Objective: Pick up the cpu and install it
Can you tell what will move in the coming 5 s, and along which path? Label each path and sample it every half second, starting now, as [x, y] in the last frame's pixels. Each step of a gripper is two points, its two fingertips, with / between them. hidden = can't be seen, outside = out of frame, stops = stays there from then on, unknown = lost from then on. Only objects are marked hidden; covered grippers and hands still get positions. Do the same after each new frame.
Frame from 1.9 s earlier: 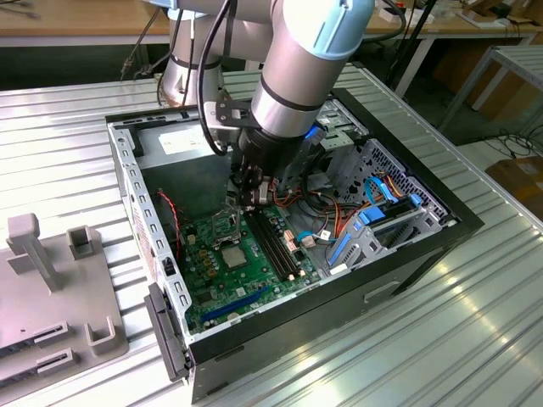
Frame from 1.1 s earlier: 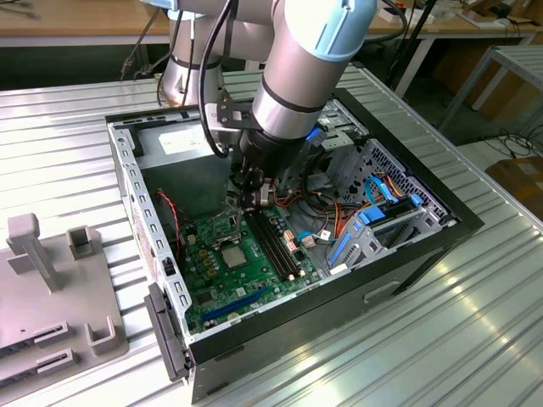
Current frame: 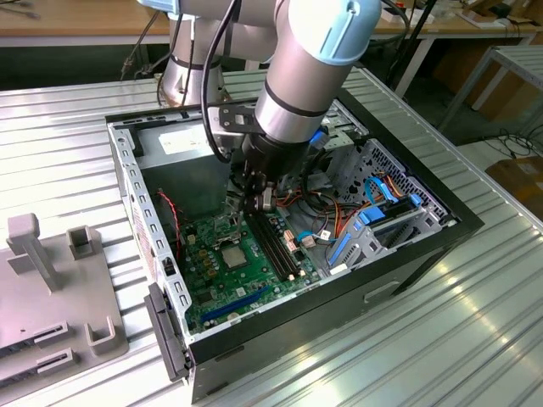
metal CPU socket retention bracket: [227, 230] [227, 231] [228, 234] [229, 239] [230, 245] [231, 251] [232, 255] stops
gripper: [246, 208]/[246, 208] [247, 210]/[247, 210] [247, 212]/[247, 212] [248, 213]/[248, 214] [249, 215]/[249, 215] [250, 217]/[250, 217] stops

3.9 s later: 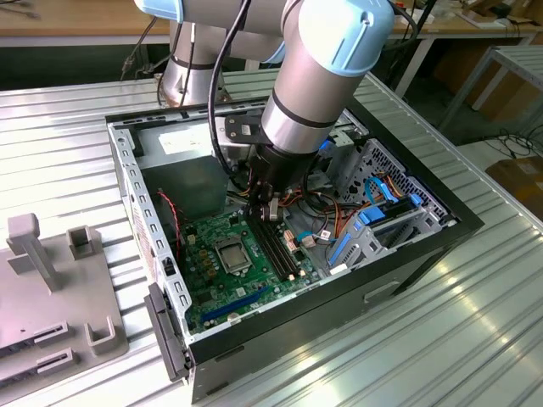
gripper: [250, 217]/[250, 217] [250, 217]/[250, 217] [249, 219]/[249, 219] [249, 223]/[249, 224] [243, 228]/[243, 228] [238, 231]/[238, 232] [238, 231]/[238, 232] [238, 231]/[238, 232] [238, 231]/[238, 232] [244, 229]/[244, 230] [250, 226]/[251, 227]

